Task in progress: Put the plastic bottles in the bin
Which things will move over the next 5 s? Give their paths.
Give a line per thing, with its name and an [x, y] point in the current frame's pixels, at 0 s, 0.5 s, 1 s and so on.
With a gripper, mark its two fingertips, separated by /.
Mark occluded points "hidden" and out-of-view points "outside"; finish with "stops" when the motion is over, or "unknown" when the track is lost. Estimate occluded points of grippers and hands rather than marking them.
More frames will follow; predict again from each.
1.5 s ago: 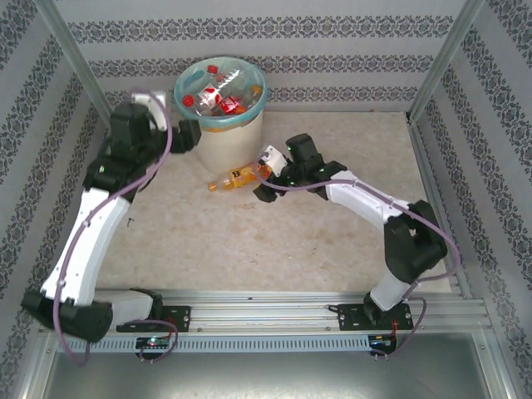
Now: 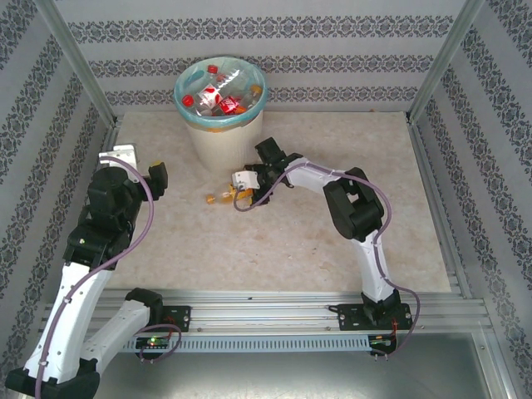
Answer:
plastic bottle with orange label: [237, 193] [237, 202] [246, 191] [247, 164] [228, 142] [223, 140] [218, 129] [227, 63] [230, 70] [233, 82] [235, 93]
robot's left gripper: [127, 166]/[157, 164] [126, 164]/[157, 163] [133, 141]/[167, 146] [195, 121]/[215, 141] [224, 127]/[231, 153] [224, 132]/[228, 150] [219, 113]/[225, 124] [215, 41]/[232, 46] [225, 75]/[239, 82] [227, 85]/[240, 94] [221, 81]/[244, 92]
robot's right gripper: [250, 199]/[247, 178] [252, 209]/[249, 196] [260, 207]/[262, 190] [265, 182]/[271, 167] [232, 177]/[236, 161] [220, 181]/[223, 163] [235, 172]/[248, 148] [273, 164]/[296, 146] [282, 168]/[306, 152] [280, 172]/[304, 157] [280, 172]/[303, 158]

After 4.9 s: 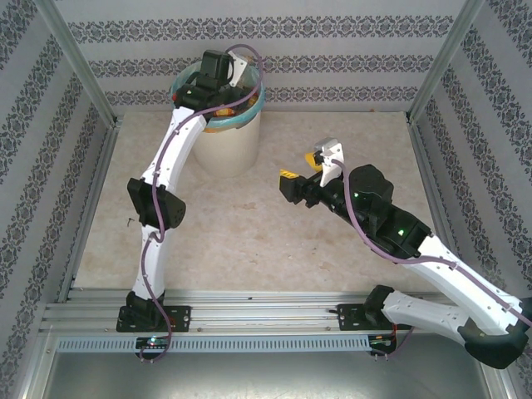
robot's left gripper: [221, 81]/[244, 93] [225, 75]/[247, 84] [229, 84]/[241, 88] [224, 87]/[236, 89] [221, 85]/[239, 88] [205, 60]/[229, 62] [150, 114]/[178, 113] [137, 188]/[164, 185] [149, 195]/[178, 195] [153, 186]/[182, 185] [153, 186]/[182, 185]
robot's right gripper: [280, 172]/[304, 158] [278, 172]/[302, 159] [277, 172]/[300, 161] [272, 174]/[295, 163] [270, 176]/[293, 165] [270, 177]/[293, 166] [283, 164]/[308, 156] [346, 167]/[372, 168] [340, 193]/[364, 190] [351, 178]/[380, 181] [352, 179]/[381, 183]

